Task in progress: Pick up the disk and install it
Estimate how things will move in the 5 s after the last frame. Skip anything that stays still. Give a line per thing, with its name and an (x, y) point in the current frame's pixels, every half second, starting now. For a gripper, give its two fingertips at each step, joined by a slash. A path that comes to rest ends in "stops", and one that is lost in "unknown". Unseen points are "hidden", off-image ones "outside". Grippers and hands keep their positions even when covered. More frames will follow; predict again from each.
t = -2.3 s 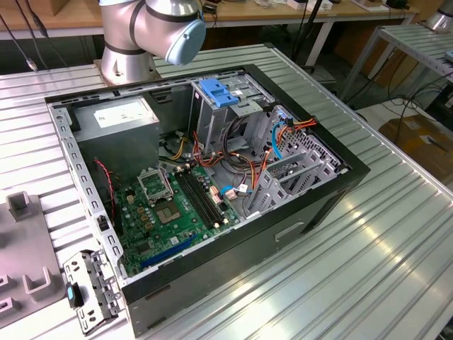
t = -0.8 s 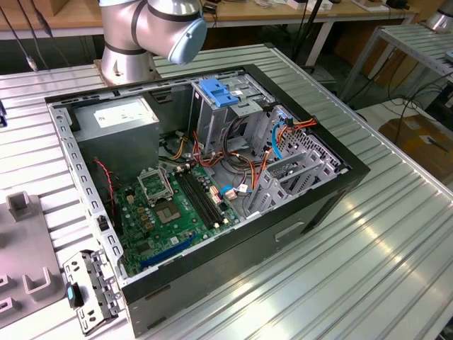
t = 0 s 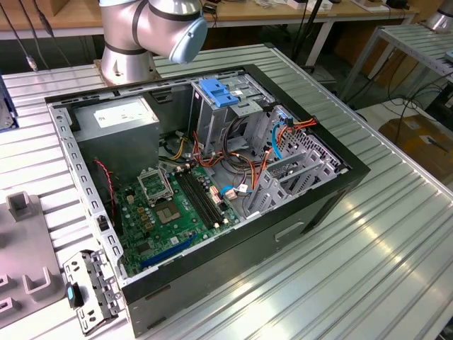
hard disk in blue caddy: (6, 105) (10, 91) (14, 76) (20, 69) (27, 65) (33, 64) (39, 62) (46, 61) (50, 61) stops
gripper: outside outside outside outside outside outside outside outside/(2, 51) (5, 36)/(10, 50) stops

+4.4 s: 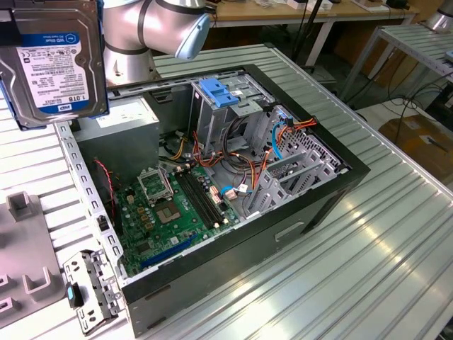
hard disk in blue caddy: (51, 61) (52, 61) (53, 61) (54, 61) (54, 60) (55, 60) (58, 60) (63, 59) (69, 59) (77, 58) (85, 58)
gripper: (6, 36)/(11, 50) (7, 36)/(12, 50) (9, 36)/(13, 50) (10, 36)/(15, 50) (11, 36)/(16, 50) (13, 36)/(18, 49) (14, 36)/(19, 49) (16, 35)/(21, 49) (26, 35)/(32, 48) (39, 34)/(45, 47) (48, 34)/(54, 47)

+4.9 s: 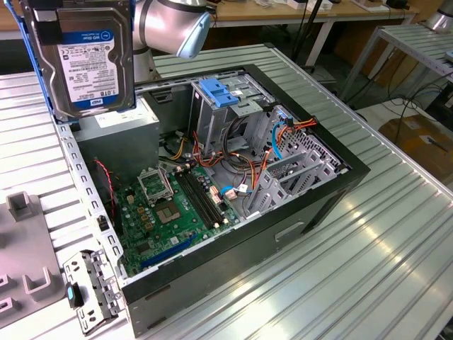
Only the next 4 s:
hard disk in blue caddy: (84, 57) (89, 59) (97, 60) (110, 60) (123, 60) (138, 59) (150, 58) (160, 57) (166, 57)
gripper: (47, 34)/(53, 47) (52, 35)/(58, 47) (58, 40)/(65, 53) (76, 41)/(84, 54) (95, 39)/(103, 51) (110, 37)/(118, 49) (123, 36)/(131, 48) (133, 35)/(141, 47) (144, 35)/(153, 46)

